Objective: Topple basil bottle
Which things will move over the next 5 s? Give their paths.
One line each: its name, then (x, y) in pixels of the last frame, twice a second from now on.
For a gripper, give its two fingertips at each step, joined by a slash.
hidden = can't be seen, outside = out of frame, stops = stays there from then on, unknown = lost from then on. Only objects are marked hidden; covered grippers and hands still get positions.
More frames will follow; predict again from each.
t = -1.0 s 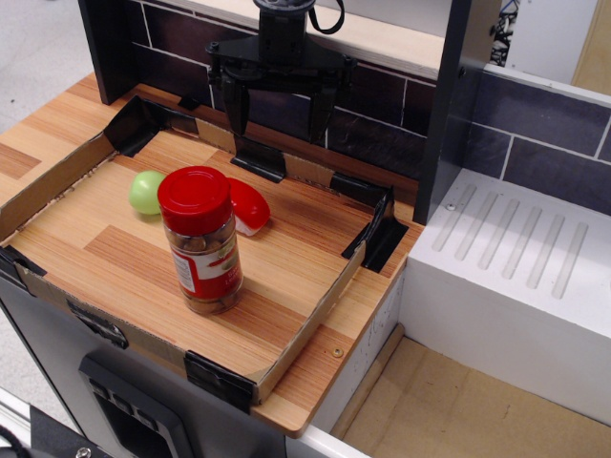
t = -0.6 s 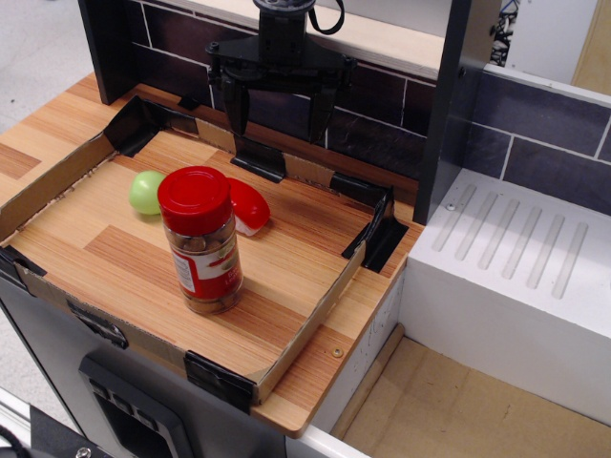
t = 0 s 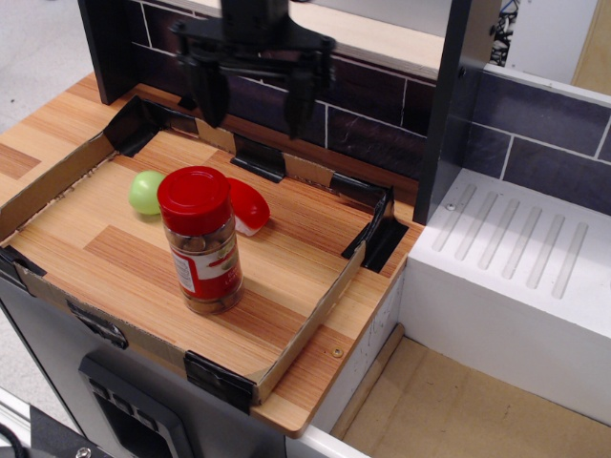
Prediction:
basil bottle with red cap: (203, 240) (203, 240) (203, 240) (201, 241) (196, 242) (192, 243) (185, 246) (173, 252) (161, 258) (145, 223) (149, 233)
black robot gripper: (214, 126)/(295, 136) (183, 129)/(261, 150) (168, 152)/(241, 182) (163, 168)/(234, 198) (155, 177)/(224, 208) (147, 187)/(219, 215) (137, 198)/(210, 224) (126, 203)/(194, 231) (115, 208)/(179, 239) (120, 176)/(165, 212) (149, 189)/(187, 228)

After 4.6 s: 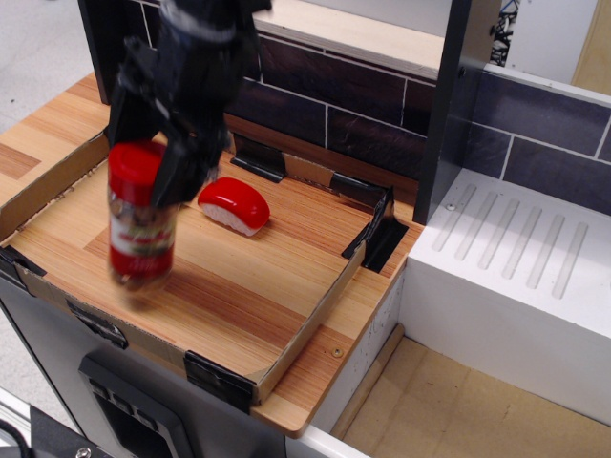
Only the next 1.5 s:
basil bottle with red cap: (141, 216) (152, 237) (162, 258) (170, 275)
black robot gripper: (121, 170)/(162, 206) (156, 194)/(193, 233) (191, 219)/(224, 260) (219, 239)/(248, 281)

